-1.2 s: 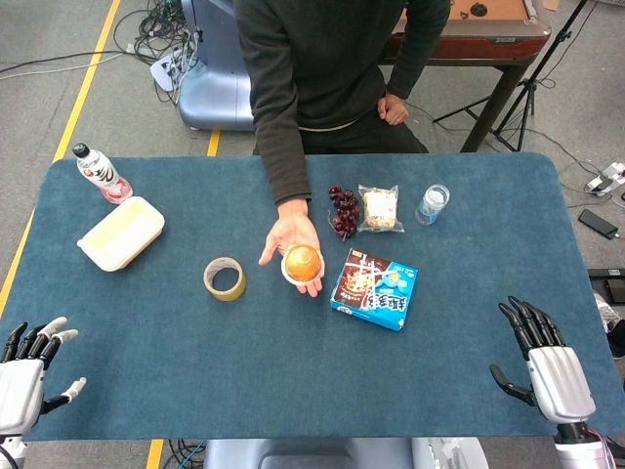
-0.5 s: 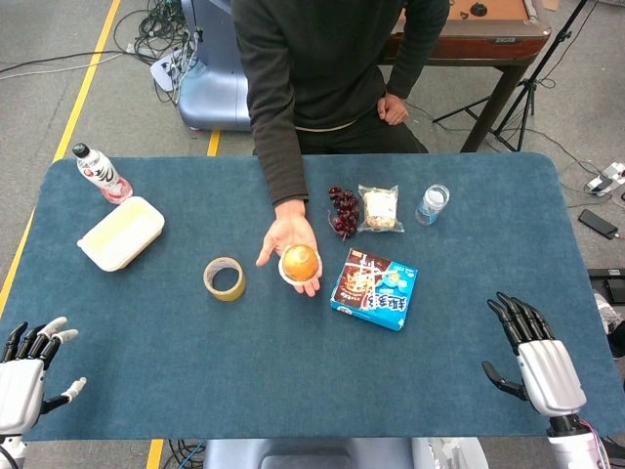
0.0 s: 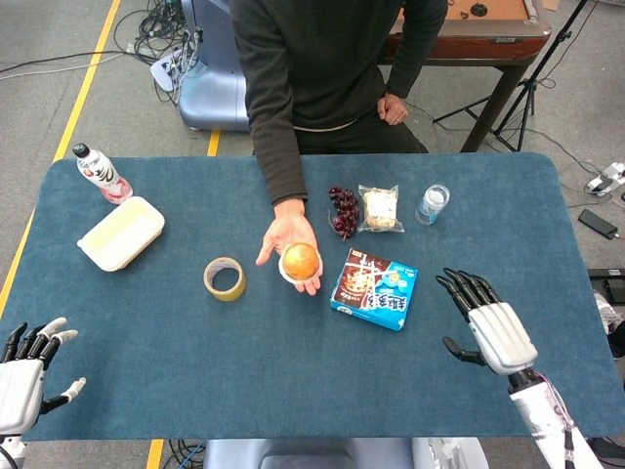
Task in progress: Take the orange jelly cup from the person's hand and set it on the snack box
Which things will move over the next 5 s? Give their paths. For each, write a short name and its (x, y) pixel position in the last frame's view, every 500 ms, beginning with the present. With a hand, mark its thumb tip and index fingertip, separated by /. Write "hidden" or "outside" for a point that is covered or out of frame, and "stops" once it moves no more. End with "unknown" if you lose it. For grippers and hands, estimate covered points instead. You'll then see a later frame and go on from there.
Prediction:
orange jelly cup: (301, 262) (302, 261) (304, 261) (304, 261) (304, 261) (302, 262) (304, 259) (322, 254) (367, 259) (378, 269) (378, 274)
left robot hand: (84, 380)/(77, 332) (81, 381)/(73, 334) (79, 382)/(71, 335) (77, 383)/(69, 336) (75, 383)/(66, 336) (73, 383)/(64, 337) (71, 384)/(61, 337) (70, 384)/(60, 337) (75, 384)/(66, 337) stops
right robot hand: (445, 339)/(436, 277) (384, 311)/(365, 252) (338, 295)/(314, 244) (316, 287)/(292, 239) (305, 283)/(284, 236) (298, 275)/(285, 249) (299, 271)/(288, 247) (318, 265)/(307, 240) (362, 270)/(353, 246) (372, 279)/(363, 257) (378, 284)/(366, 255)

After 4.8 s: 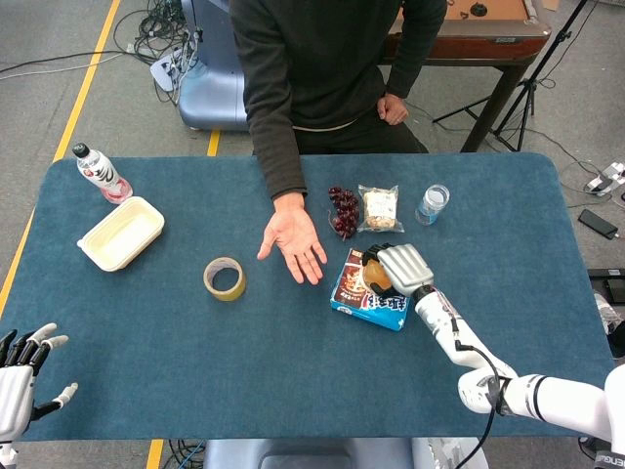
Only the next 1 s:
right robot hand: (372, 284)/(363, 263) (387, 284)/(369, 244) (440, 294)/(430, 246)

